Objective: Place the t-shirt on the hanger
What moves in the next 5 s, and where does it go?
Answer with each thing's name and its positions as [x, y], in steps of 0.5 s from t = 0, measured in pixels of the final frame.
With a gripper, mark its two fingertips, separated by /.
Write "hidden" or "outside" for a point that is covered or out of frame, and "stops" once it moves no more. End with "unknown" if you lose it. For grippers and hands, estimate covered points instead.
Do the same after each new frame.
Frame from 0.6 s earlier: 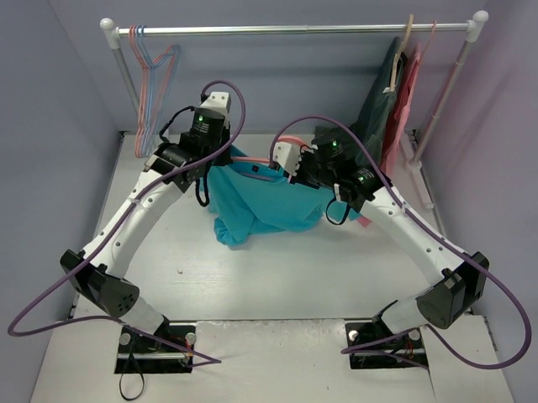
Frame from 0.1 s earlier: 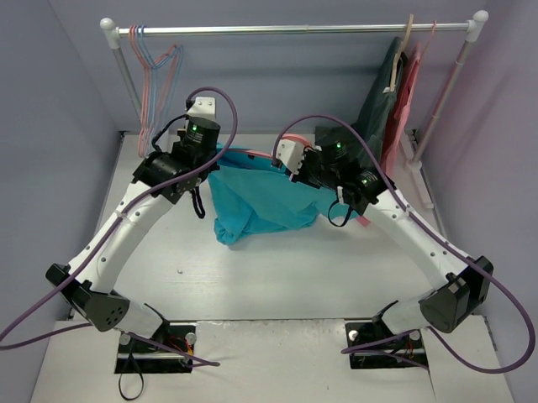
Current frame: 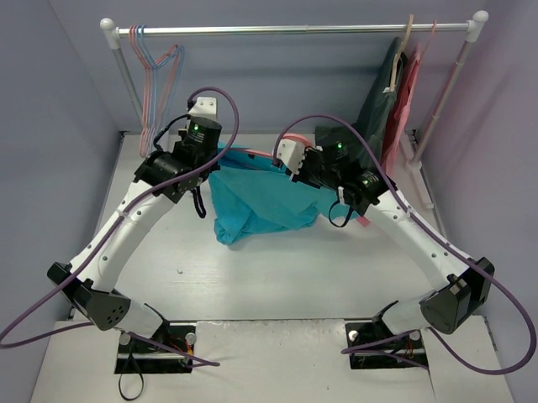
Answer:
teal t-shirt: [266, 196] [266, 195] [267, 193] [268, 196] [271, 204] [272, 208] [272, 210] [270, 211] [265, 212] [262, 211] [261, 199]
thick pink plastic hanger: [284, 160] [288, 162] [293, 163] [297, 169] [296, 176] [296, 180] [294, 182] [291, 183] [284, 185] [278, 182] [268, 167]
robot's left gripper: [202, 154]/[207, 155] [226, 149]/[231, 150] [229, 145]/[244, 149] [199, 136]/[214, 150] [216, 154]/[225, 178] [227, 175]/[229, 184] [235, 185]/[236, 195] [241, 189]/[242, 196] [246, 194]/[246, 199] [243, 191]/[245, 196] [227, 184]/[229, 189]
robot's right gripper: [300, 169]/[302, 163] [291, 165]/[294, 160] [297, 167]/[300, 162] [303, 175]/[304, 170] [301, 184]/[303, 179] [301, 189]/[302, 183] [300, 191]/[301, 185] [297, 191]/[298, 186] [293, 193]/[293, 187] [296, 191]/[300, 169] [316, 171]/[329, 143]

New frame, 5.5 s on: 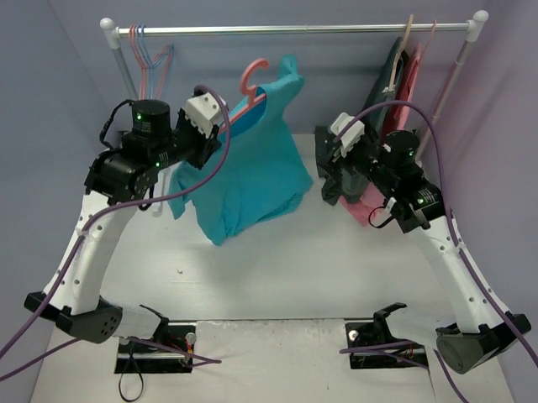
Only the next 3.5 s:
teal t-shirt: [248, 161] [227, 189] [234, 160] [239, 148] [244, 145] stops
thick pink plastic hanger: [250, 108] [236, 126] [230, 89] [234, 75] [238, 71] stops
robot's left gripper: [217, 140]/[221, 144] [214, 152]/[219, 154] [210, 112]/[216, 114] [219, 99]/[225, 100] [226, 102]/[231, 103] [209, 99]/[237, 104] [139, 170]/[173, 176] [119, 228]/[151, 231]
robot's right gripper: [319, 154]/[341, 127] [322, 152]/[346, 125] [325, 153]/[349, 128] [329, 156]/[354, 131] [328, 167]/[353, 143] [333, 173]/[366, 149] [368, 183]/[411, 172] [381, 207]/[423, 204]

